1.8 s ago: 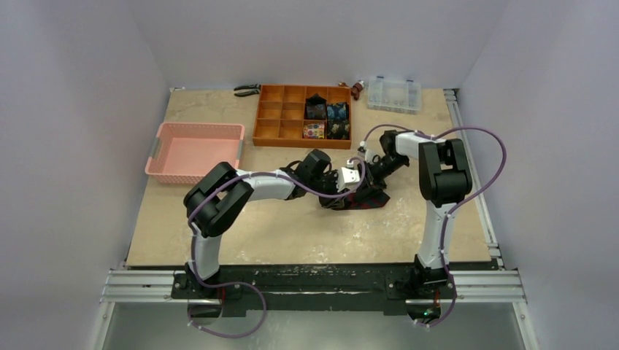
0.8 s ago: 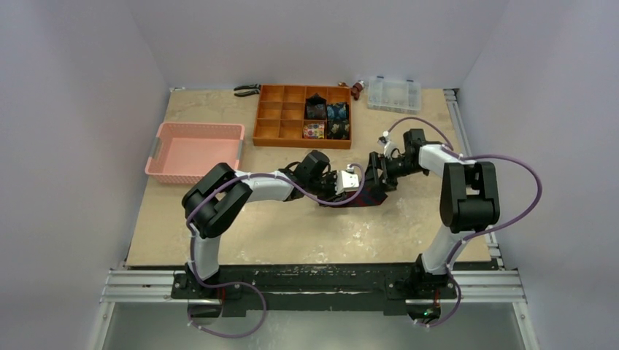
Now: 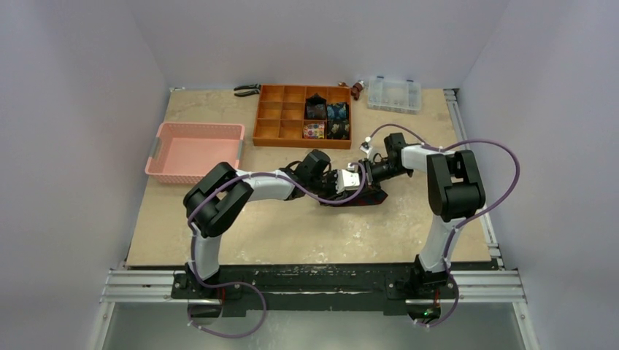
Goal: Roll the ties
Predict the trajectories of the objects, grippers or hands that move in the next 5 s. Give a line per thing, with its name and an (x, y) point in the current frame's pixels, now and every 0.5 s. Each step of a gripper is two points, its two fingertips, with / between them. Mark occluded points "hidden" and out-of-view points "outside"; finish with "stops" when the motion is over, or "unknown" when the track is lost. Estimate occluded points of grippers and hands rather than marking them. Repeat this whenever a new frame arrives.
robot's left gripper: (340, 195)/(341, 202) (339, 193)/(341, 203) (341, 189)/(345, 203) (332, 187)/(340, 201) (346, 187)/(349, 194) (347, 192)/(349, 200) (335, 191)/(341, 206) (348, 192)/(353, 205) (351, 195)/(354, 204) (343, 195)/(345, 205) (345, 195)/(346, 205)
robot's right gripper: (347, 196)/(347, 196) (348, 196)/(348, 196) (353, 194)/(353, 194) (353, 194)/(353, 194) (353, 193)/(353, 193) (356, 200)/(356, 200) (355, 202)/(355, 202) (355, 202)/(355, 202) (354, 201)/(354, 201) (360, 187)/(366, 186) (352, 193)/(359, 195)

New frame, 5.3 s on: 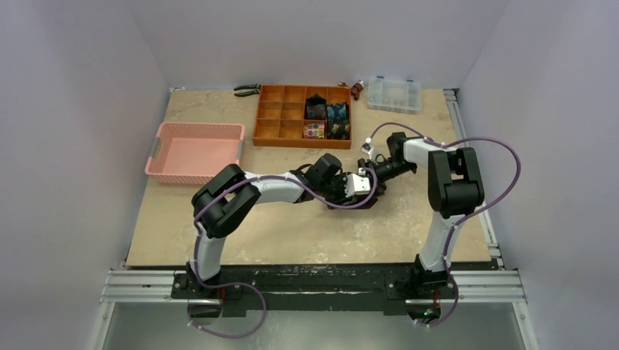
robot's left gripper: (345, 196)/(346, 206) (345, 197)/(346, 206) (344, 194)/(348, 209) (348, 196)/(350, 213) (347, 205)/(347, 211) (344, 204)/(344, 213) (344, 204)/(344, 212) (344, 204)/(345, 212) (344, 203)/(345, 212) (342, 199)/(344, 224) (348, 205)/(349, 211)
robot's right gripper: (350, 197)/(356, 200) (350, 197)/(350, 197) (353, 205)/(353, 205) (354, 209)/(354, 209) (352, 209)/(352, 209) (360, 197)/(371, 200) (347, 200)/(355, 209) (345, 198)/(352, 207) (351, 204)/(351, 204) stops

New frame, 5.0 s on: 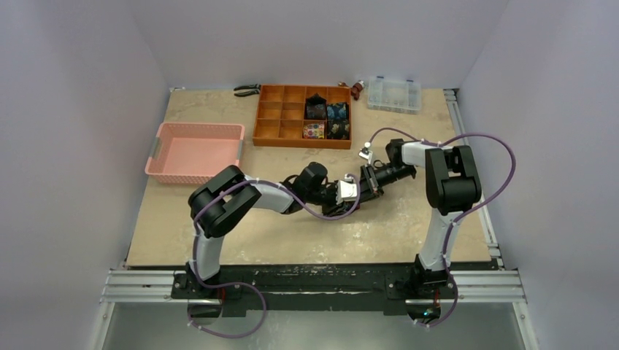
dark red and navy tie: (348, 202) (346, 185) (359, 136) (364, 120) (368, 107) (361, 106) (346, 111) (329, 131) stops
orange compartment tray: (303, 116) (303, 116) (303, 116) (303, 117) (302, 122) (299, 152) (302, 170) stops
robot's left gripper: (348, 205)/(349, 212) (329, 179)/(335, 203) (290, 120)/(312, 128) (291, 128)/(293, 128) (293, 142)/(293, 142) (298, 182)/(298, 182) (289, 174)/(295, 180) (258, 143)/(273, 145) (241, 142)/(256, 140) (240, 142)/(255, 141) (229, 129)/(249, 132)
robot's right gripper: (351, 203)/(351, 203) (353, 183)/(353, 183) (365, 134)/(365, 134) (370, 122)/(370, 122) (376, 106)/(376, 106) (366, 106)/(366, 106) (353, 106)/(353, 106) (333, 131)/(333, 131) (334, 134)/(334, 134) (331, 137)/(327, 124) (333, 122)/(330, 97)

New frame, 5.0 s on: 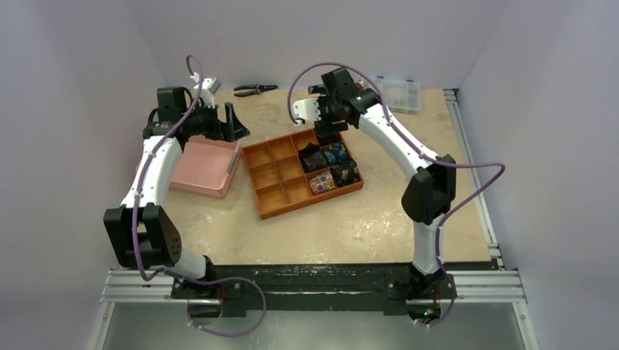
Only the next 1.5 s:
robot's left gripper: (228, 129)/(248, 132) (232, 131)/(254, 144) (250, 161)/(269, 179) (240, 189)/(260, 207)
robot's right gripper: (333, 121)/(330, 95) (357, 96)/(376, 74) (379, 144)/(402, 131) (377, 178)/(398, 167)

